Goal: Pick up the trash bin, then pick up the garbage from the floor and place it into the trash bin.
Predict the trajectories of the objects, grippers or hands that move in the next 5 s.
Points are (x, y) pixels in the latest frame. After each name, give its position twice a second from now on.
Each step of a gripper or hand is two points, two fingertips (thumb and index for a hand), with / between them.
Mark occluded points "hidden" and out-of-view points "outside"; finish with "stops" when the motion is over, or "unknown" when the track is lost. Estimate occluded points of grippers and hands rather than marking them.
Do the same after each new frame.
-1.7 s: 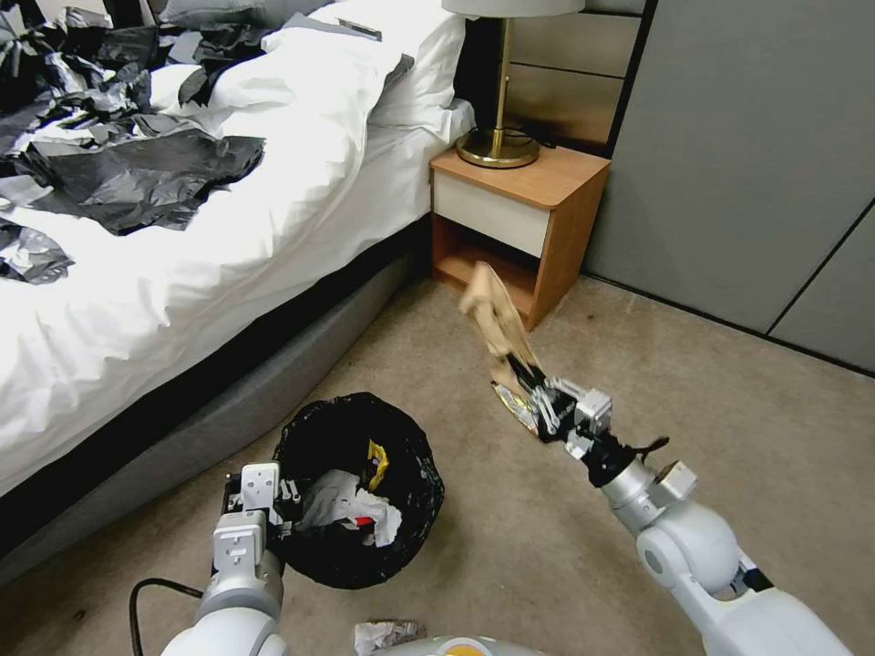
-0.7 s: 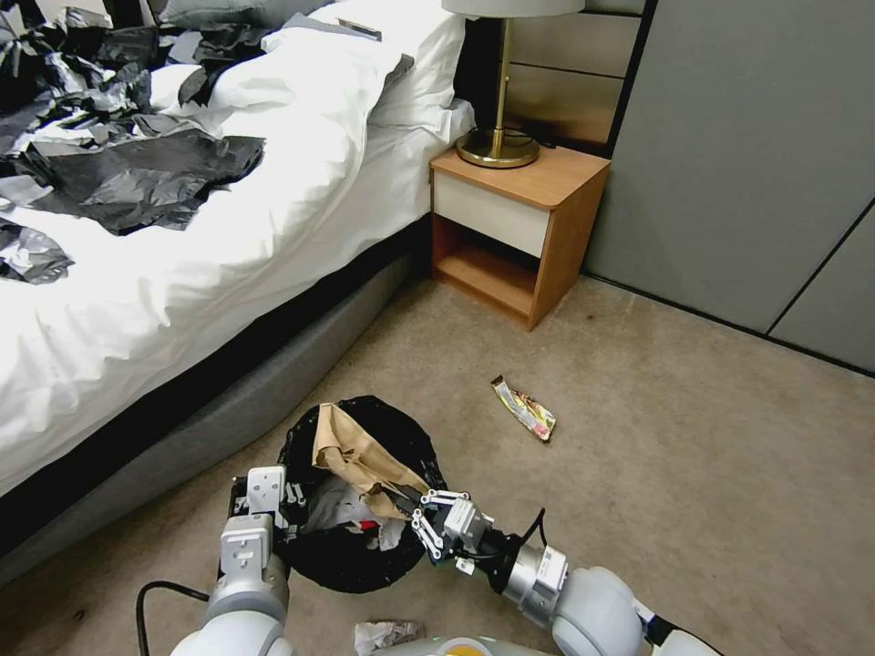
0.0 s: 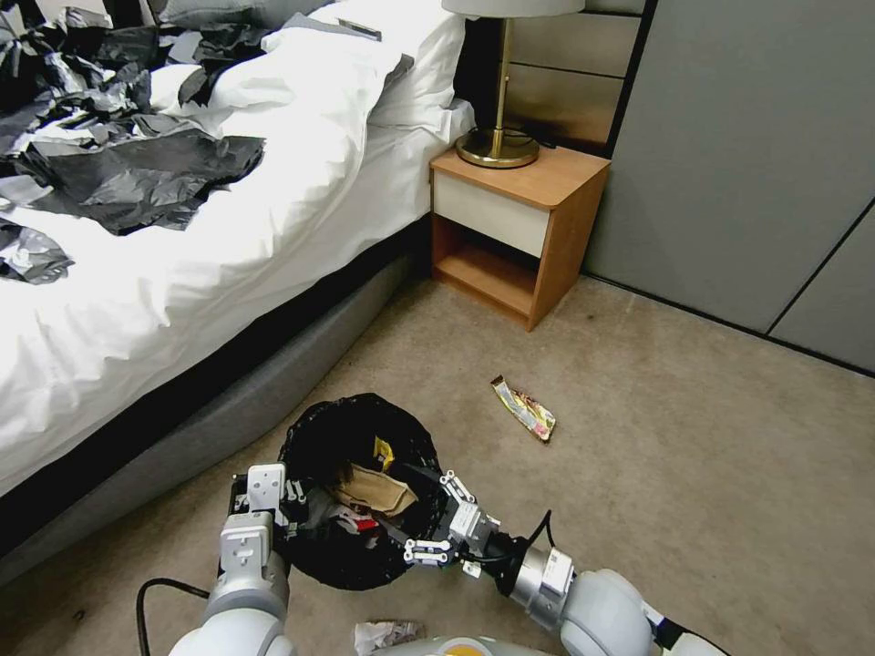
colorful snack wrapper: (525, 409) (525, 409) (525, 409) (525, 409) (525, 421) (527, 454) (533, 488) stops
crumpled white paper: (387, 638) (387, 638) (387, 638) (387, 638) (380, 644) (373, 652) (383, 648) stops
robot's right gripper: (408, 468)/(377, 520) (441, 418)/(394, 480) (575, 386)/(504, 405) (620, 409)/(549, 418) (630, 397)/(559, 405) (628, 395)/(557, 406) (621, 392)/(549, 408) (584, 417)/(523, 444) (550, 454)/(507, 486) (557, 476)/(517, 502) (551, 478)/(521, 496)

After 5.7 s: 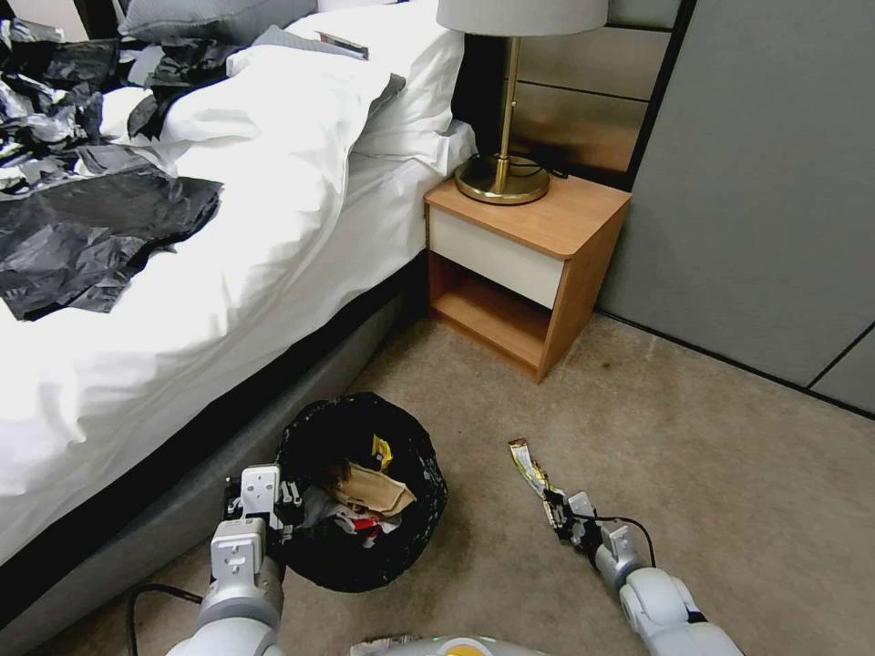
colorful snack wrapper: (537, 481) (533, 439) (446, 408) (378, 426) (357, 459) (336, 492) (332, 492) stops
robot's left gripper: (280, 461)/(281, 461) (281, 460)/(282, 460) (294, 464)/(295, 464) (298, 467)/(299, 467) (298, 466)/(300, 466) (294, 465)/(295, 465) (290, 466)/(291, 466) stops
robot's right gripper: (548, 497)/(547, 497) (543, 459)/(543, 459) (465, 387)/(465, 388) (356, 497)/(356, 497) (371, 501)/(363, 512) (398, 472)/(367, 517) (443, 399)/(392, 456) (540, 394)/(475, 420) (536, 390)/(471, 415) stops

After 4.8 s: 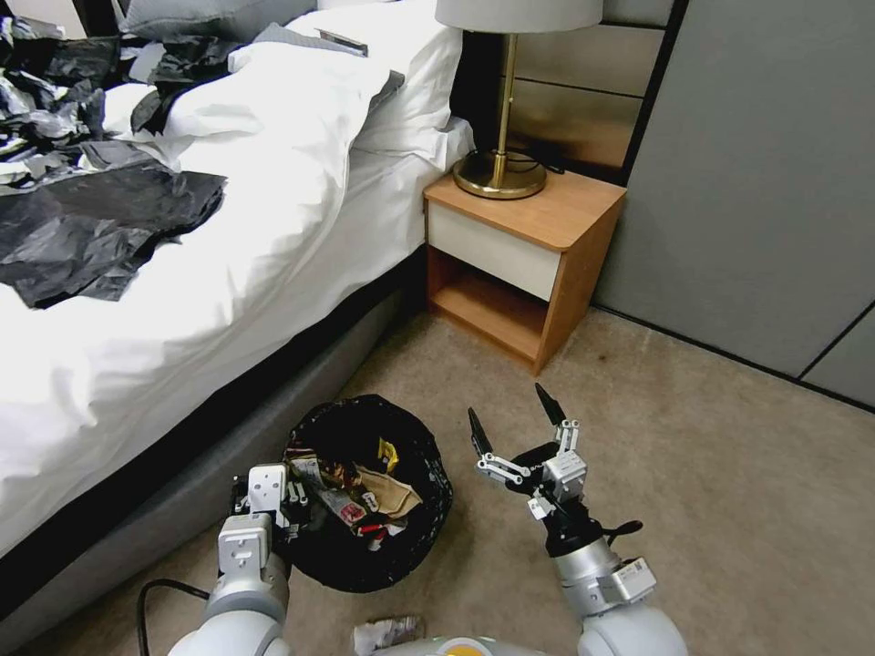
crumpled white paper: (387, 636) hidden hidden hidden hidden (475, 551) (506, 554) (506, 554) (506, 554) (503, 554) (495, 551)
robot's right gripper: (536, 388)/(472, 413) (536, 387)/(472, 412) (537, 384)/(472, 410) (536, 384)/(471, 411) (537, 381)/(472, 408) (539, 383)/(474, 412) (546, 393)/(485, 426) (531, 442)/(490, 492) (519, 534)/(496, 589) (517, 530)/(491, 578) (503, 535)/(486, 563)

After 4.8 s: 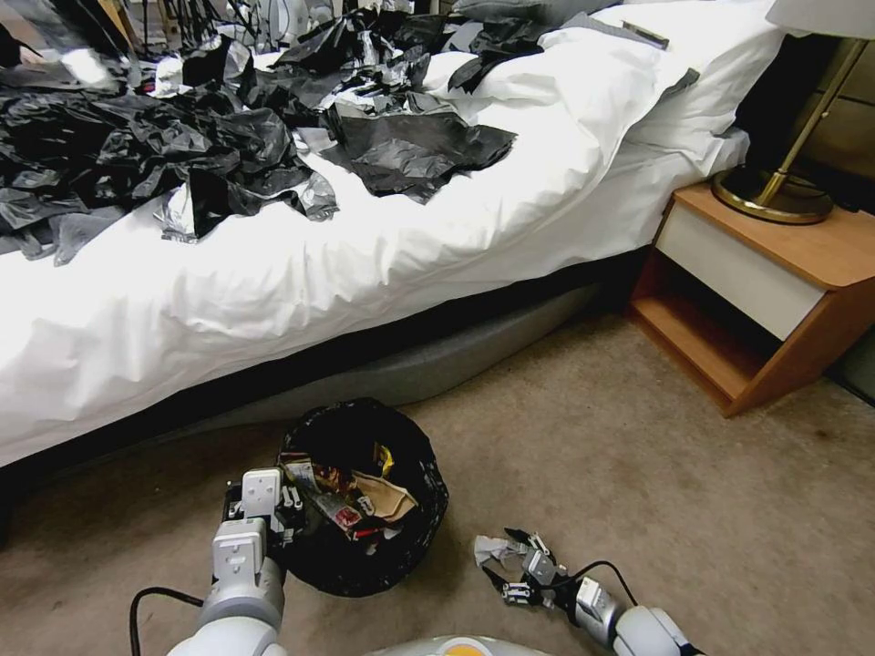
crumpled white paper: (499, 554) (489, 547) (498, 533) (518, 443) (462, 340) (380, 407) hidden hidden hidden hidden hidden
human hand on the left: outside (11, 45)/(16, 49) (24, 40)/(30, 47) outside outside (33, 52)/(41, 57) (29, 53)/(38, 57) (49, 55)/(59, 60) (93, 64)/(106, 70) (95, 63)/(107, 69) (117, 53)/(128, 58)
human hand on the right: outside (55, 41)/(66, 41) (62, 22)/(73, 25) outside outside outside outside outside outside outside (110, 41)/(122, 46)
robot's right gripper: (509, 533)/(487, 572) (499, 541)/(491, 553) (504, 536)/(504, 536) (521, 461)/(521, 461) (458, 355)/(458, 355) (350, 437)/(350, 437) (363, 435)/(352, 446) (386, 428)/(348, 469) (410, 394)/(358, 447) (562, 352)/(492, 374) (562, 377)/(495, 395)

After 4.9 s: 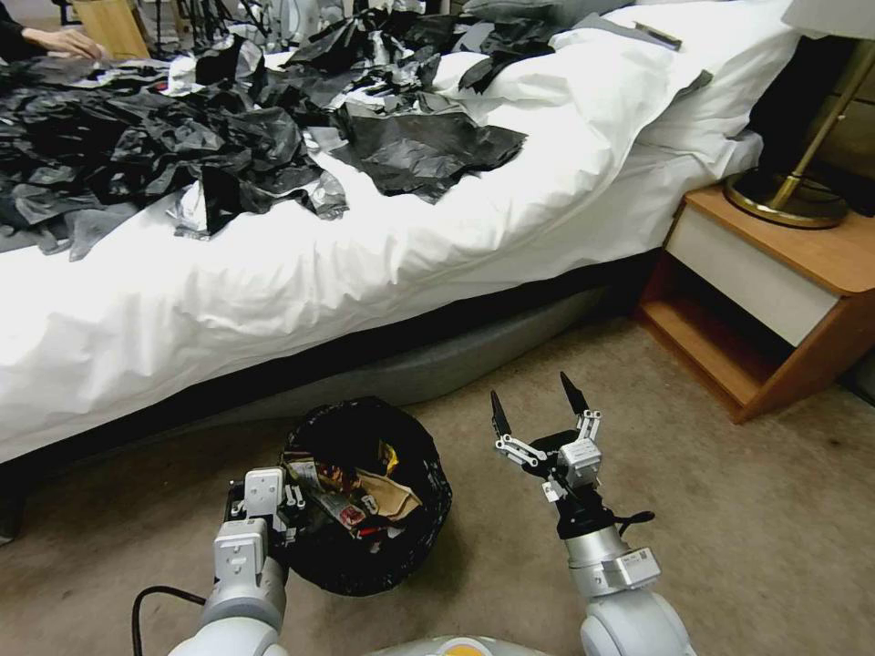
trash bin with black liner: (366, 496) (364, 499) (362, 499) (360, 497) (361, 496) (362, 496) (362, 495) (362, 494) (362, 494) (361, 488) (354, 473)
brown paper bag: (386, 495) (384, 496) (383, 496) (381, 495) (382, 494) (382, 493) (383, 492) (383, 491) (383, 491) (383, 486) (379, 473)
colorful snack wrapper: (327, 489) (324, 491) (323, 491) (320, 489) (320, 489) (321, 488) (321, 488) (322, 487) (322, 487) (323, 482) (318, 469)
human hand on the left: (93, 53)/(104, 59) (212, 51)/(223, 56) (349, 42)/(361, 48) (466, 42)/(477, 48) (605, 51)/(618, 57) (744, 59)/(758, 66) (855, 66)/(871, 74) outside outside outside outside
human hand on the right: (82, 41)/(94, 46) (220, 40)/(231, 44) (357, 38)/(366, 44) (476, 38)/(485, 42) outside outside outside outside outside outside outside
robot's right gripper: (561, 377)/(494, 395) (567, 381)/(501, 399) (564, 380)/(497, 399) (554, 381)/(488, 402) (553, 381)/(487, 402) (554, 381)/(488, 402) (554, 382)/(488, 404) (553, 385)/(487, 406) (552, 384)/(486, 407) (551, 384)/(486, 407) (555, 392)/(489, 416)

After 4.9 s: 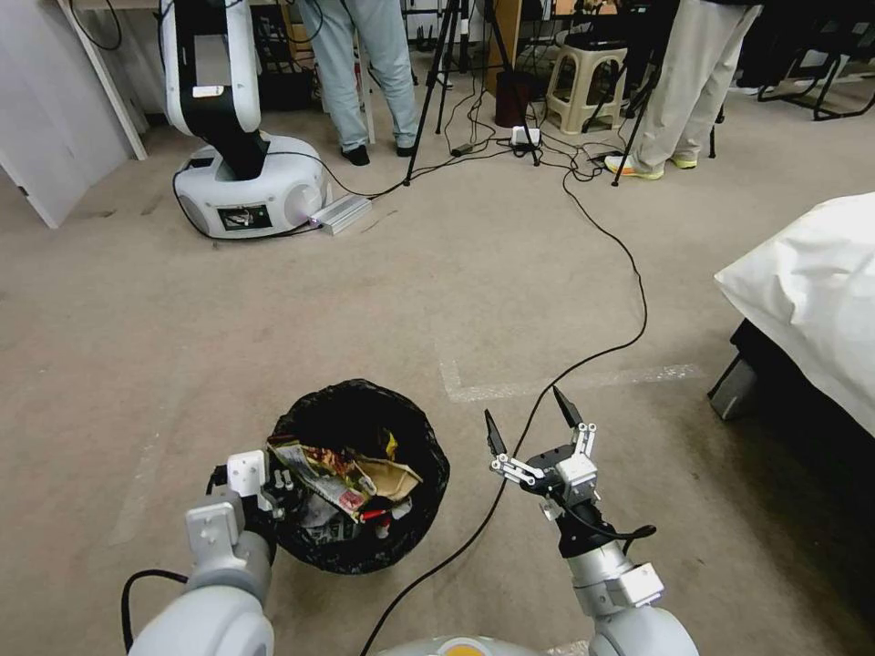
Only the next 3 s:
trash bin with black liner: (360, 477) (332, 455) stops
brown paper bag: (384, 477) (360, 455) (357, 450) (354, 445) stops
colorful snack wrapper: (323, 473) (299, 455) (306, 444) (312, 433) (319, 422) (322, 452) (323, 458)
robot's left gripper: (278, 455)/(279, 455) (259, 444)/(260, 443) (261, 458)/(262, 458) (259, 462)/(279, 455) (231, 459)/(286, 442) (224, 454)/(287, 435) (242, 435)/(314, 437)
robot's right gripper: (554, 391)/(488, 414) (555, 397)/(490, 422) (551, 408)/(485, 436) (548, 409)/(483, 439) (542, 414)/(477, 445) (541, 417)/(476, 450) (584, 401)/(512, 417)

